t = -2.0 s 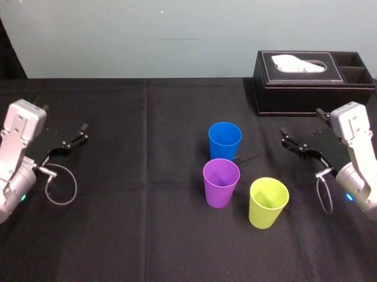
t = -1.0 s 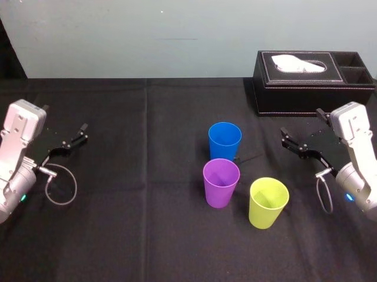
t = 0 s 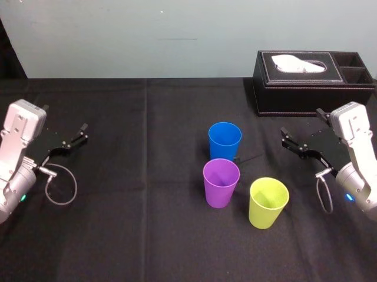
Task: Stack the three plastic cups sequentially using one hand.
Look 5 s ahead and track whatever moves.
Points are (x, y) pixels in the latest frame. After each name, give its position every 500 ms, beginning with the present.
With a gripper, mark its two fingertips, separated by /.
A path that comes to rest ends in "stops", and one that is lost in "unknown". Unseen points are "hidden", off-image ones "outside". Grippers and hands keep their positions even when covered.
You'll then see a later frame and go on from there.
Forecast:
robot's right gripper: (283, 129)/(316, 112) (283, 129)/(316, 112) (283, 129)/(316, 112) (283, 127)/(316, 111) (287, 122)/(320, 106) (301, 161)/(331, 139) (308, 203)/(329, 174) (292, 233)/(308, 201) (279, 223)/(297, 194) (266, 220)/(285, 193) (254, 216)/(272, 191)

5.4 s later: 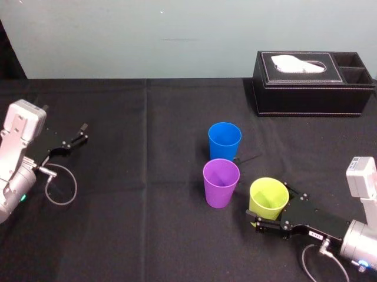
lime green plastic cup: (268, 203) (270, 181) (272, 159) (274, 137) (251, 115) (235, 106) (231, 111) (229, 118) (228, 126) (226, 134) (224, 140)
robot's right gripper: (246, 212)/(265, 187) (248, 210)/(264, 189) (249, 205)/(263, 186) (255, 141)/(273, 126) (233, 106)/(250, 95) (215, 107)/(232, 95) (213, 113)/(230, 101) (212, 119)/(228, 107) (211, 121)/(227, 109) (209, 124)/(231, 107) (223, 127)/(245, 109)

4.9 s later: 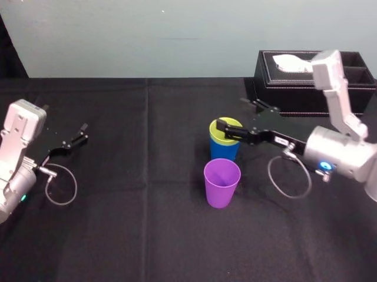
purple plastic cup: (221, 183) (221, 183) (221, 183) (221, 183) (221, 183) (221, 183) (220, 182) (218, 180) (218, 180) (218, 180) (219, 163)
robot's right gripper: (217, 123)/(239, 105) (254, 174)/(274, 149) (246, 208)/(264, 181) (230, 209)/(249, 183) (218, 203)/(237, 178) (213, 200)/(233, 175) (208, 195)/(228, 171) (202, 192)/(222, 168) (198, 191)/(218, 167) (200, 188)/(215, 170) (203, 171)/(218, 153)

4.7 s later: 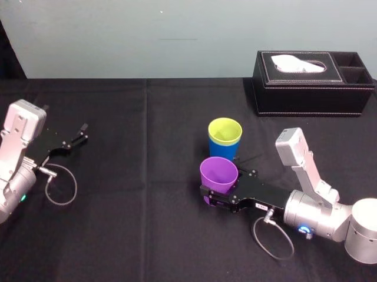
purple plastic cup: (218, 180) (220, 151) (223, 122) (225, 100) (227, 106) (226, 114) (225, 125) (224, 137) stops
robot's right gripper: (201, 188)/(215, 170) (207, 146)/(223, 127) (209, 103)/(226, 89) (207, 104)/(223, 92) (209, 110)/(226, 97) (208, 119)/(224, 106) (208, 122)/(224, 108) (205, 124)/(228, 106) (234, 97)/(262, 83) (271, 104)/(305, 99) (272, 114)/(306, 111)

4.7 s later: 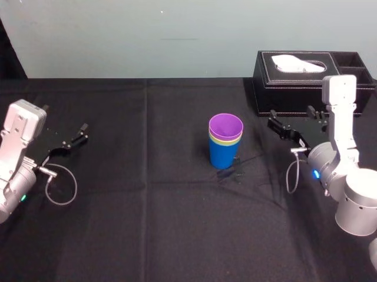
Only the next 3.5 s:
robot's right gripper: (273, 113)/(307, 110) (272, 114)/(306, 111) (272, 114)/(306, 111) (272, 114)/(306, 110) (272, 114)/(306, 110) (272, 114)/(306, 110) (278, 118)/(312, 108) (283, 129)/(316, 112)

